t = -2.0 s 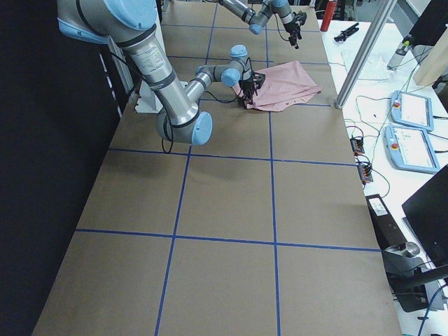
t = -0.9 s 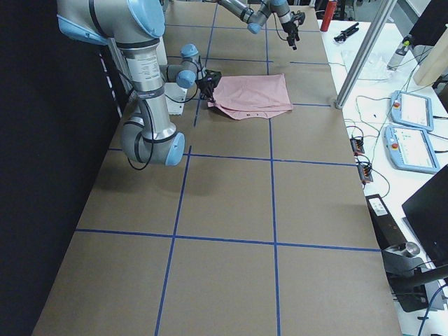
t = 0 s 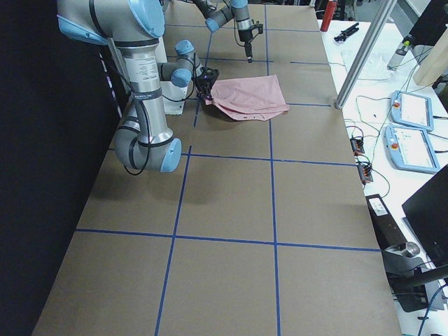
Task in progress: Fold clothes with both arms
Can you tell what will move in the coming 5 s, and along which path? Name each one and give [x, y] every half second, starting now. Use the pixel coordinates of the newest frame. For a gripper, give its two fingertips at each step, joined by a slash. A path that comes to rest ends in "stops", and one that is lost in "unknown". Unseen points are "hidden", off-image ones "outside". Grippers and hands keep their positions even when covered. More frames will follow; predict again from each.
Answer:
robot's left gripper: [251, 60]/[251, 65] [216, 71]/[218, 76] [199, 80]/[201, 83] [195, 82]/[197, 86] stops

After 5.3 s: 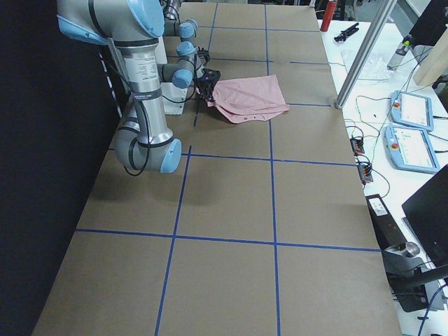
pink garment: [249, 98] [249, 98] [248, 98] [244, 98] [241, 97] [231, 101] [232, 102] [235, 103] stops
robot's left gripper: [196, 85]/[197, 88] [196, 86]/[197, 89] [196, 89]/[196, 89] [199, 83]/[200, 83] [200, 60]/[200, 60] [202, 53]/[202, 53] [220, 64]/[220, 64] [240, 69]/[240, 69] [266, 66]/[266, 70] [271, 56]/[269, 64] [277, 26]/[272, 34]
robot's right gripper: [213, 101]/[213, 101] [213, 101]/[213, 102] [213, 101]/[213, 102] [213, 101]/[213, 101] [206, 87]/[206, 87] [202, 86]/[202, 86] [217, 92]/[217, 92] [239, 95]/[239, 96] [268, 101]/[266, 106] [280, 98]/[278, 109] [285, 108]/[287, 121]

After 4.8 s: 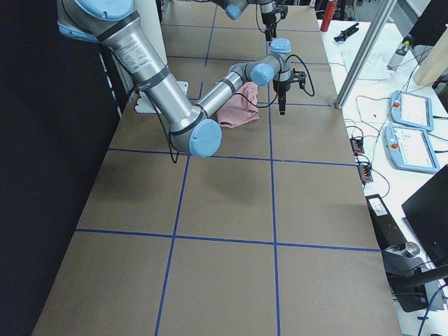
robot's left gripper: [274, 39]/[271, 47] outside/[276, 9] outside outside outside/[253, 1] outside/[252, 1] outside outside stops
robot's right gripper: [283, 103]/[283, 115] [290, 136]/[298, 151] [267, 201]/[272, 224] [243, 226]/[244, 251] [244, 224]/[246, 249] [245, 222]/[247, 247] [246, 222]/[248, 247] stops

